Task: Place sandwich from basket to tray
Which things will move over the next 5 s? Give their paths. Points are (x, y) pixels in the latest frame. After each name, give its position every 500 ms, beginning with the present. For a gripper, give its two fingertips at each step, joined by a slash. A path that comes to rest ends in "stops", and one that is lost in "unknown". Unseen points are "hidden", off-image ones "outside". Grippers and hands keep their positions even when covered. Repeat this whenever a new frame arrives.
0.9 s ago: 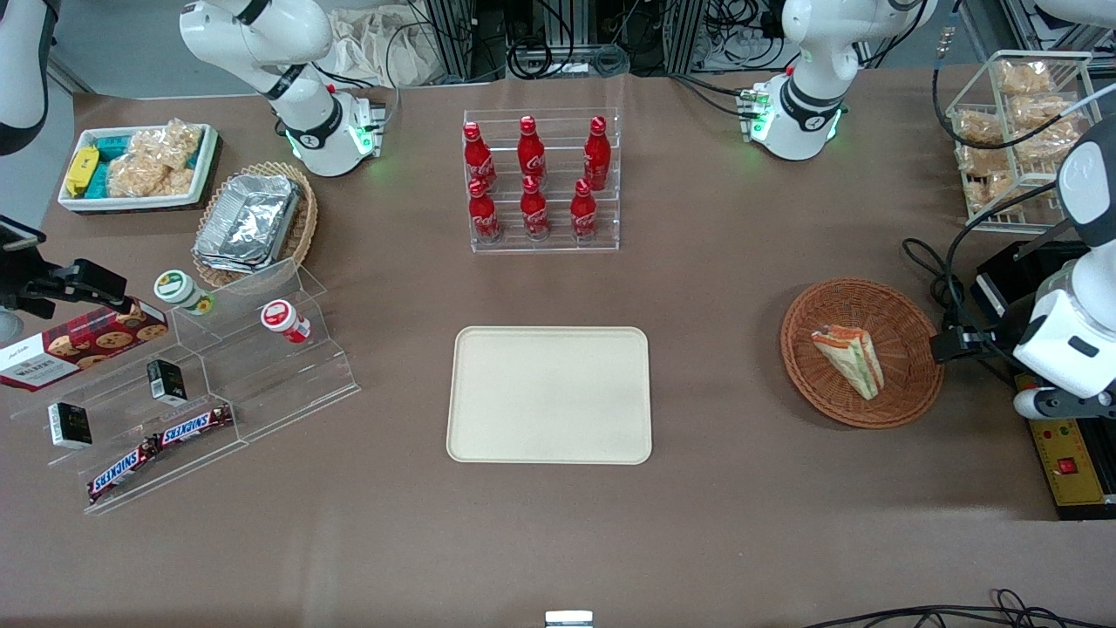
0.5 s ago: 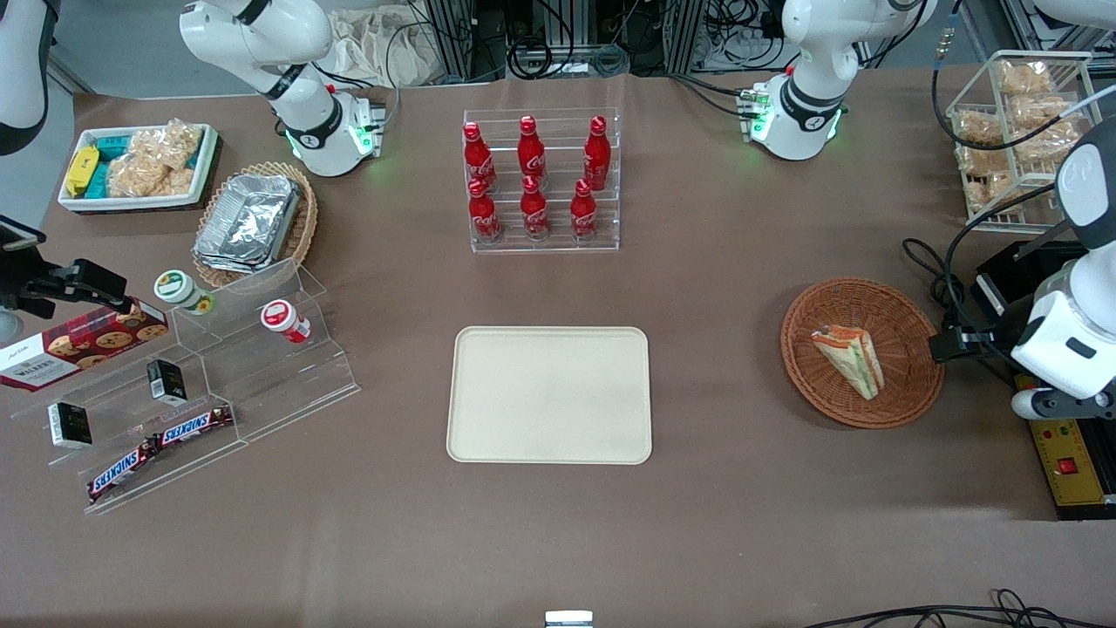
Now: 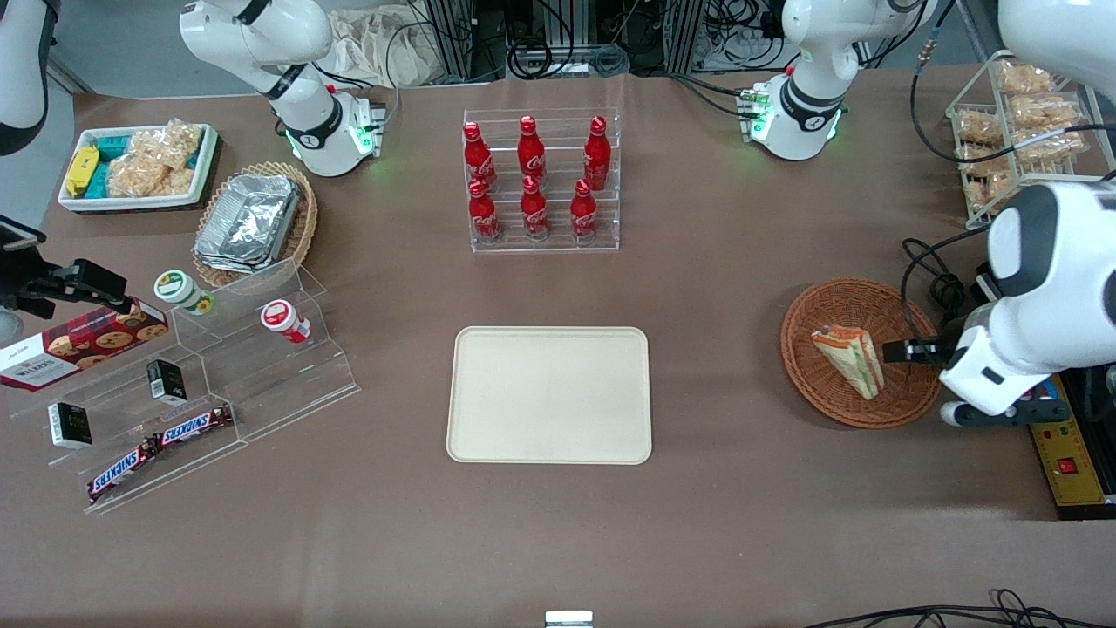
wrapped triangular sandwich: (849, 359) (849, 359) (849, 359) (854, 358) (885, 352) (861, 351) hidden hidden hidden (619, 398) (619, 398)
gripper: (891, 365)/(952, 360) (850, 377)/(896, 360) (848, 380)/(887, 358) (848, 369)/(866, 359) (896, 353)/(911, 346) (863, 359)/(875, 357) (674, 376)/(684, 377) (619, 400)/(628, 401) (612, 401)/(632, 403) (637, 394)/(690, 394) (755, 398)/(817, 390)

